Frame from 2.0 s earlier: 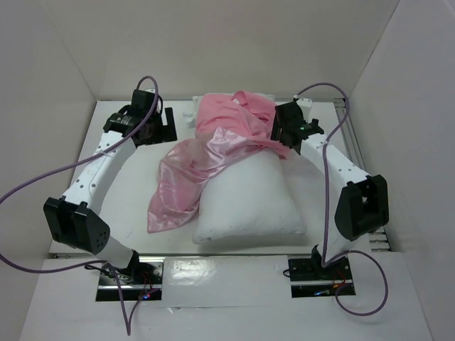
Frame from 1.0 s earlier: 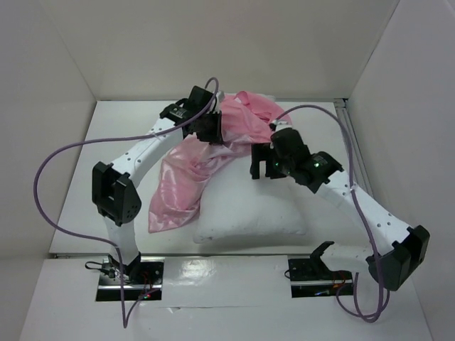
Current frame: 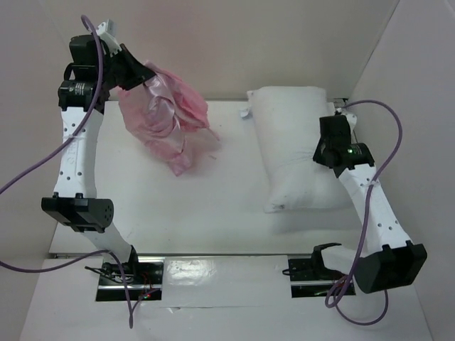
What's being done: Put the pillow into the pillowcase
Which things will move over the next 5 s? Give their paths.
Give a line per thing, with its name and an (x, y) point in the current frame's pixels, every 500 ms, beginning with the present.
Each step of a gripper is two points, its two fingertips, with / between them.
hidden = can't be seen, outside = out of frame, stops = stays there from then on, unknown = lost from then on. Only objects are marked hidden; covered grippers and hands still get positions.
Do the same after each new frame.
white pillow: (302, 149) (295, 158) stops
pink satin pillowcase: (164, 117) (174, 126) (170, 127) (171, 127) (182, 129) (188, 146) (188, 166) stops
robot's left gripper: (154, 73)/(154, 73) (153, 77)/(153, 77) (149, 81)/(149, 81) (147, 84)/(147, 84) (142, 66)/(142, 66) (117, 128)/(138, 118) (129, 177)/(146, 163) (154, 165)/(172, 156) (163, 157)/(179, 152) (170, 158)/(174, 157) (175, 159)/(177, 159)
robot's right gripper: (322, 157)/(323, 157) (229, 152)/(253, 144) (218, 143)/(239, 133) (214, 135)/(214, 135) (248, 69)/(248, 69) (241, 160)/(241, 160) (240, 183)/(240, 183) (239, 180)/(239, 180) stops

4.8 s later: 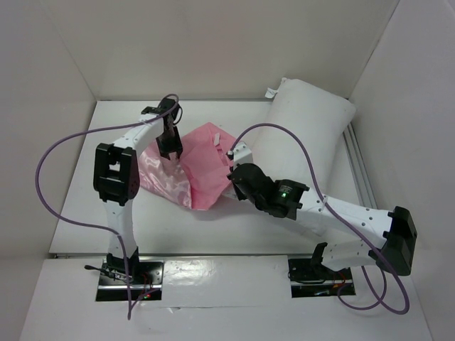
white pillow: (295, 158) (295, 158) (295, 158) (295, 158) (295, 158) (303, 158) (311, 158) (318, 160) (323, 160) (323, 160) (304, 167)
pink satin pillowcase: (188, 166) (188, 163) (184, 159) (179, 155) (180, 157) (181, 160) (181, 160) (181, 160) (180, 159) stops
robot's left gripper: (170, 159)/(179, 157) (171, 141)/(171, 141) (103, 62)/(103, 62) (91, 135)/(101, 122) (121, 144)/(139, 131) (175, 171)/(193, 166) (187, 161)/(206, 160) (185, 167)/(185, 167) (175, 148)/(175, 148) (178, 147)/(178, 147) (176, 142)/(176, 142)
robot's right gripper: (237, 181)/(237, 181) (237, 170)/(237, 170) (258, 75)/(258, 75) (199, 200)/(206, 193) (221, 156)/(227, 154) (265, 189)/(265, 189) (253, 161)/(272, 161) (275, 173)/(294, 176) (239, 149)/(262, 147) (274, 121)/(287, 122) (277, 124)/(277, 124)

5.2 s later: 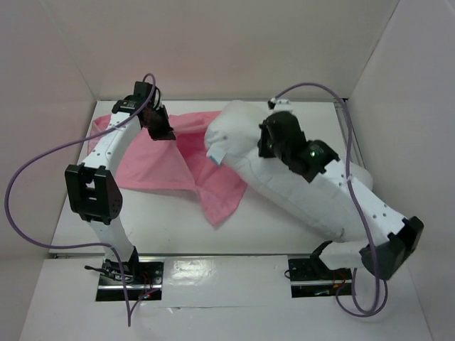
white pillow: (290, 173) (284, 194) (284, 194) (281, 192) (273, 187) (270, 183) (264, 180) (259, 179) (259, 179) (257, 178) (247, 174)
pink satin pillowcase: (178, 156) (178, 156) (177, 157) (171, 159) (165, 165) (166, 168) (162, 170) (156, 171) (155, 169) (154, 169) (151, 169)
robot's left gripper: (174, 138)/(174, 138) (175, 139)/(175, 139) (172, 145)/(172, 145) (167, 148)/(167, 148) (166, 163)/(166, 163) (169, 163)/(169, 163) (174, 168)/(174, 168) (173, 162)/(189, 159) (177, 131)/(198, 130) (195, 128)/(195, 128) (223, 127)/(223, 127)
robot's right gripper: (260, 143)/(260, 143) (222, 181)/(244, 174) (213, 184)/(221, 181) (218, 172)/(218, 172) (213, 153)/(213, 153) (208, 150)/(208, 150) (199, 150)/(199, 150) (204, 148)/(228, 144) (282, 140)/(308, 145) (299, 165)/(314, 171) (277, 146)/(277, 146)

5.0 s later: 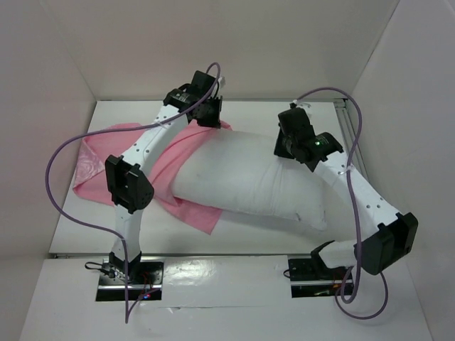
white pillow: (247, 174) (249, 176) (249, 185) (249, 188) (249, 188) (254, 176) (257, 140) (247, 142) (238, 159) stops
pink satin pillowcase: (151, 169) (163, 161) (166, 153) (166, 151) (166, 150) (163, 146) (159, 155) (155, 163) (156, 192) stops
robot's left gripper: (221, 127)/(221, 127) (237, 129)/(241, 130) (164, 118)/(188, 116) (157, 215)/(175, 204) (172, 208)/(181, 202) (201, 178)/(201, 178) (230, 197)/(230, 197) (238, 167)/(239, 167) (189, 137)/(206, 136) (169, 146)/(192, 141) (190, 139)/(190, 139)
robot's right gripper: (279, 149)/(279, 149) (278, 166)/(278, 166) (258, 136)/(286, 137) (215, 174)/(238, 160) (217, 180)/(239, 165) (229, 146)/(229, 146) (230, 154)/(230, 154) (225, 132)/(225, 132) (222, 142)/(246, 142) (290, 136)/(311, 146) (286, 152)/(286, 152)

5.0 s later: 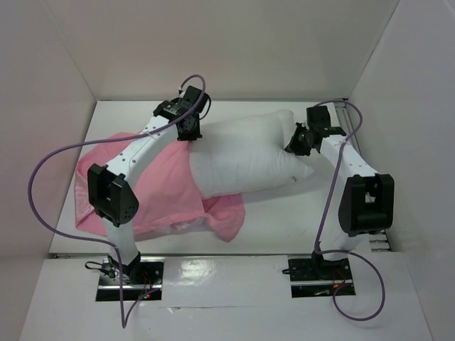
white pillow: (236, 159) (227, 157) (217, 155) (214, 149) (213, 145) (215, 142) (223, 130) (199, 176) (199, 183) stops
pink satin pillowcase: (156, 190) (167, 164) (180, 135) (190, 125) (189, 124) (187, 125) (168, 144) (138, 177) (140, 189) (140, 189) (139, 186)
robot's left gripper: (192, 139)/(192, 139) (239, 123)/(239, 123) (243, 124)/(243, 124) (184, 126)/(209, 126) (163, 178)/(184, 172) (189, 164)/(189, 164) (233, 163)/(233, 163) (208, 165)/(226, 167) (179, 131)/(202, 128) (168, 146)/(178, 145) (178, 138)/(178, 138)
robot's right gripper: (285, 151)/(285, 151) (277, 128)/(277, 128) (259, 187)/(259, 187) (257, 171)/(257, 171) (257, 168)/(257, 168) (258, 165)/(258, 165) (254, 123)/(254, 123) (253, 181)/(253, 181) (251, 180)/(274, 183) (269, 167)/(292, 174) (258, 164)/(278, 171)

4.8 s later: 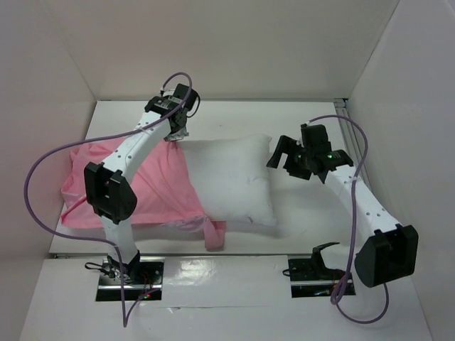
white pillow: (199, 183) (195, 180) (193, 181) (210, 155) (205, 157) (186, 167) (186, 169) (172, 180) (169, 182) (169, 180) (182, 172)
pink satin pillowcase: (139, 188) (138, 181) (138, 180) (171, 153) (171, 145) (159, 147) (157, 142) (160, 139) (162, 139) (161, 138) (181, 132)
robot's left gripper: (173, 139)/(173, 139) (188, 137)/(190, 137) (197, 134)/(197, 134) (238, 126)/(238, 126) (265, 122)/(265, 122) (214, 127)/(215, 127) (182, 168)/(203, 168) (173, 178)/(200, 175) (183, 193)/(186, 193) (180, 182)/(180, 182) (181, 160)/(181, 160)
robot's right gripper: (268, 165)/(289, 173) (250, 170)/(250, 170) (252, 169)/(252, 169) (245, 141)/(245, 141) (250, 173)/(250, 173) (221, 190)/(222, 190) (258, 150)/(270, 151) (228, 186)/(229, 185) (225, 172)/(246, 170) (212, 166)/(229, 163) (212, 146)/(212, 146)

